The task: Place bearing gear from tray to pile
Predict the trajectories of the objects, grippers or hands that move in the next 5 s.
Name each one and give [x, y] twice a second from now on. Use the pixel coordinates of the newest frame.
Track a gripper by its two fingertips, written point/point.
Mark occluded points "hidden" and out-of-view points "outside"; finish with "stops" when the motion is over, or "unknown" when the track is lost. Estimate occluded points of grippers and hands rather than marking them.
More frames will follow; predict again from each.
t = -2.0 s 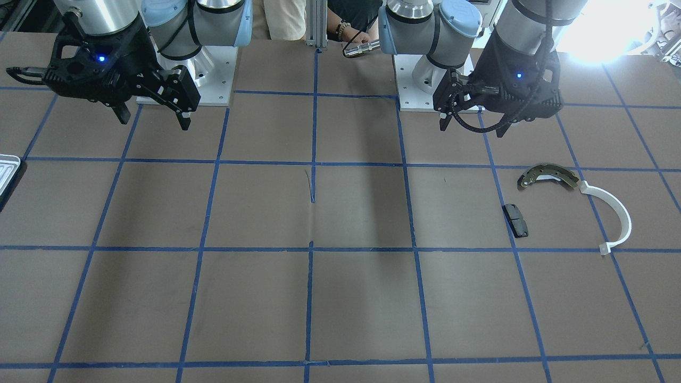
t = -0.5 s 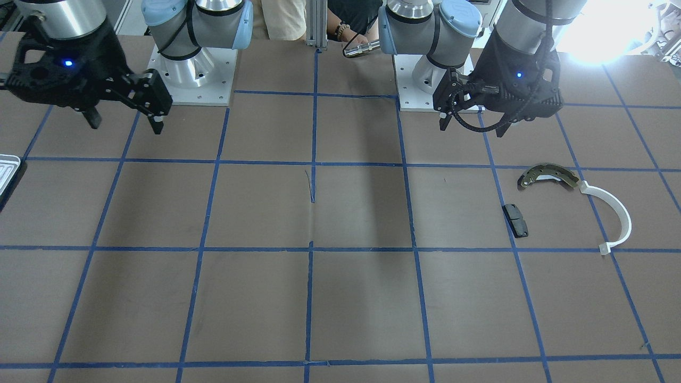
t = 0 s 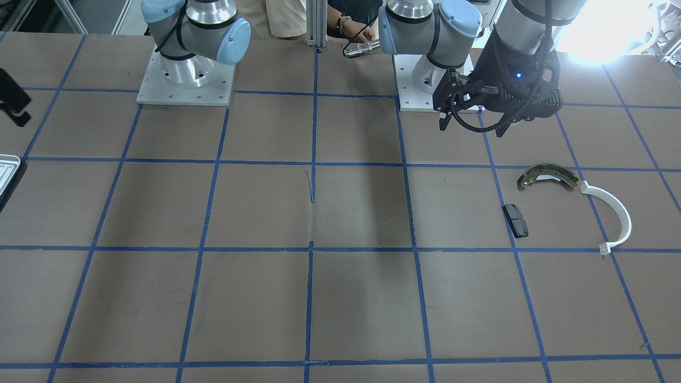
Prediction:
small black bearing gear: hidden hidden hidden hidden hidden hidden hidden hidden hidden [114, 171] [221, 198]
robot's right gripper: [27, 123]/outside outside outside outside outside outside outside outside [9, 173]/[2, 168] [112, 172]/[106, 166] [220, 196]/[215, 188]

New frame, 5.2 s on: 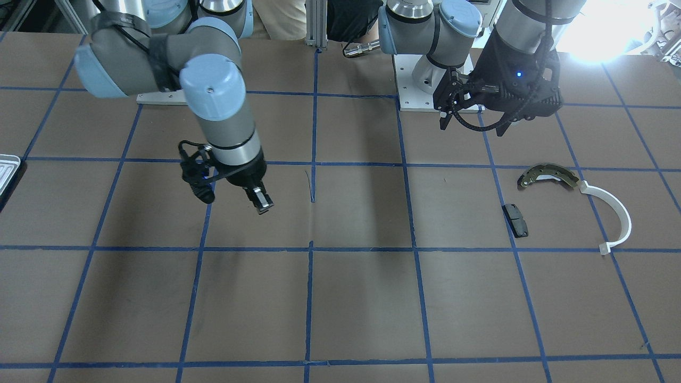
small black bearing gear: [263, 209] [298, 227] [334, 246] [340, 249] [340, 249] hidden hidden hidden hidden hidden hidden
robot's left gripper: [494, 134]/[443, 128] [494, 134]/[443, 128] [494, 134]/[443, 128] [488, 143]/[438, 139] [426, 180]/[379, 180] [368, 211]/[325, 214] [359, 229]/[320, 233] [358, 241]/[321, 247] [359, 244]/[324, 251] [347, 249]/[337, 251] [372, 252]/[363, 254]
robot's right gripper: [259, 208]/[254, 200] [312, 230]/[308, 221] [317, 241]/[304, 217] [235, 230]/[209, 199] [92, 202]/[55, 175] outside outside outside outside outside outside

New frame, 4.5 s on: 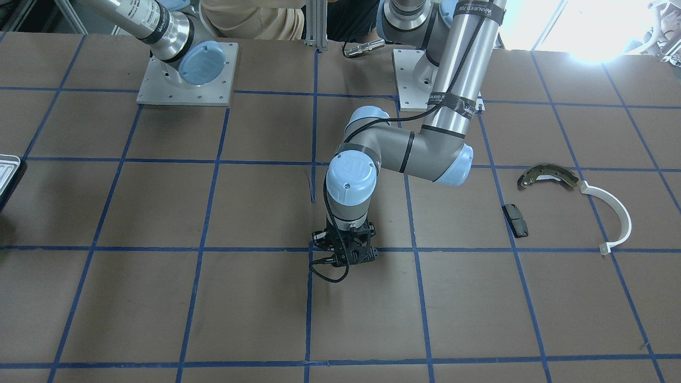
small black bearing gear: hidden hidden hidden hidden hidden [225, 188] [271, 204] [305, 220] [309, 227] hidden hidden
robot's left gripper: [347, 249]/[337, 251] [373, 252]/[364, 254] [473, 254]/[463, 253] [556, 237]/[546, 235] [568, 234]/[557, 231] [589, 242]/[556, 237] [578, 252]/[537, 246] [538, 241]/[492, 237] [506, 235]/[460, 228] [422, 225]/[380, 221] [345, 216]/[306, 216]
robot's right gripper: outside outside outside [4, 174]/outside [108, 159]/[100, 153] [208, 181]/[202, 174] [285, 207]/[282, 200] [308, 215]/[306, 207] [307, 233]/[301, 206] [269, 241]/[248, 217] [197, 217]/[159, 200]

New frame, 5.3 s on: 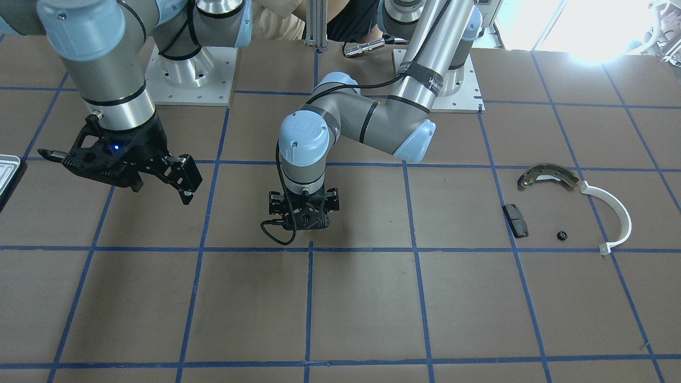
robot's left gripper: [324, 215]/[287, 217] [317, 217]/[287, 220] [314, 222]/[292, 224] [312, 224]/[302, 225] [389, 235]/[379, 236] [496, 236]/[485, 236] [552, 233]/[542, 232] [555, 236]/[545, 234] [562, 237]/[546, 234] [584, 236]/[544, 229] [543, 208]/[496, 203]
robot's right gripper: [188, 200]/[142, 188] [185, 154]/[132, 149] [188, 155]/[135, 150] [189, 156]/[137, 150] [190, 156]/[138, 150] stops

